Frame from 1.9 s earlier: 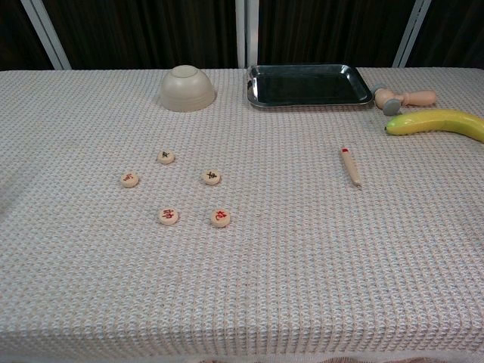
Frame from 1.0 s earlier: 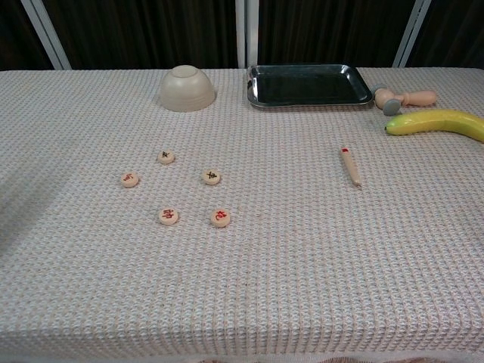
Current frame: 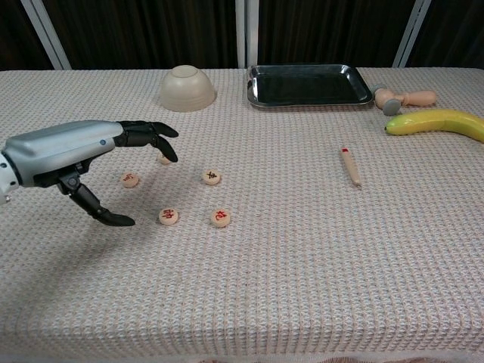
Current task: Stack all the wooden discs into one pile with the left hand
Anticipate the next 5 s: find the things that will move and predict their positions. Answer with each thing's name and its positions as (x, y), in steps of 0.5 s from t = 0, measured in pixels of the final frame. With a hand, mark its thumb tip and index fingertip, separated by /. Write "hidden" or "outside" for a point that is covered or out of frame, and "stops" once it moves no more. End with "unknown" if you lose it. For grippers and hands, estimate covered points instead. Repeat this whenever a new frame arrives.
wooden disc with red character: (169, 216) (169, 216) (169, 215) (170, 215) (146, 189) (129, 178) (127, 179) (126, 177) stops
left robot hand: (134, 223)/(176, 160) (151, 225)/(179, 183) (162, 224)/(178, 200) (165, 224)/(175, 206) (143, 198)/(151, 179) (125, 186)/(133, 169) (123, 187)/(131, 170) (122, 184)/(131, 168) (121, 181)/(130, 166) (121, 180)/(133, 165) (124, 181)/(143, 156)

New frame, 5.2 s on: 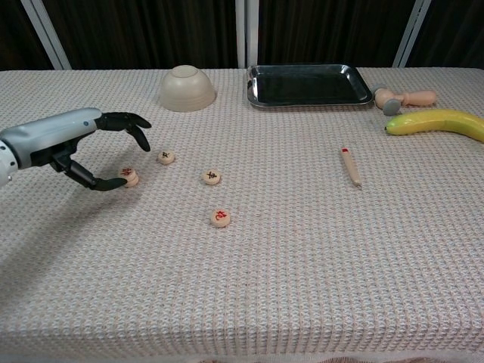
wooden disc with black character: (166, 157) (166, 157) (166, 157) (165, 157) (164, 151) (154, 146) (131, 159) (125, 168) stops
left robot hand: (126, 181)/(148, 150) (159, 159)/(175, 131) (171, 161)/(181, 141) (167, 165)/(172, 151) (165, 159)/(169, 144) (154, 155)/(159, 140) (130, 168)/(139, 152) (124, 177)/(131, 162) (124, 176)/(133, 160) (126, 175)/(139, 156) (163, 156)/(178, 135)

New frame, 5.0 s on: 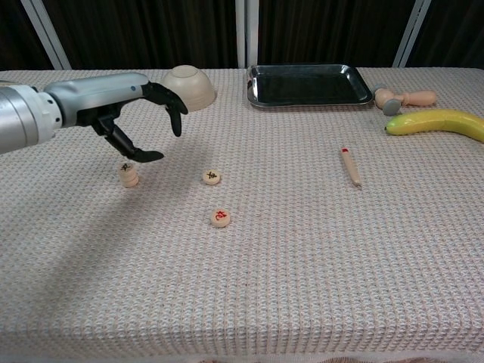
wooden disc with black character: (212, 177) (212, 177) (212, 177) (209, 178) (197, 162) (163, 143) (130, 158) (124, 163) stops
left robot hand: (163, 156)/(178, 135) (191, 178)/(205, 159) (202, 187)/(216, 168) (206, 189)/(216, 173) (195, 171)/(203, 156) (162, 152)/(170, 137) (128, 166)/(137, 152) (122, 173)/(131, 157) (122, 173)/(132, 158) (120, 171)/(133, 157) (116, 172)/(130, 156)

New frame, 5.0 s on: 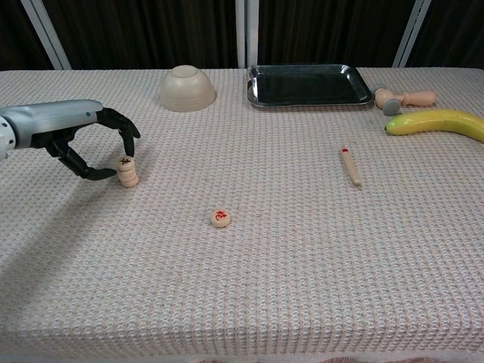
wooden disc with red character: (220, 218) (220, 218) (220, 218) (220, 218) (220, 218) (220, 218) (219, 219) (216, 221) (191, 196) (143, 152) (124, 155)
left robot hand: (116, 172)/(130, 156) (116, 173)/(129, 158) (138, 175)/(165, 145) (196, 208)/(224, 175) (210, 223)/(232, 196) (213, 231)/(231, 208) (214, 232)/(228, 212) (213, 232)/(223, 214) (189, 205)/(197, 188) (142, 161)/(149, 144) (123, 162)/(130, 146)

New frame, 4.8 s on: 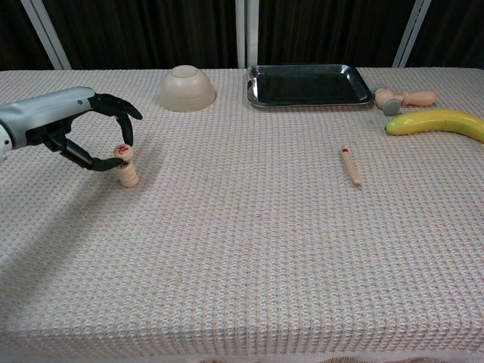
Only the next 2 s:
left robot hand: (123, 160)/(129, 144) (125, 166)/(131, 150) (123, 168)/(129, 152) (119, 169)/(129, 153) (105, 157)/(126, 122)

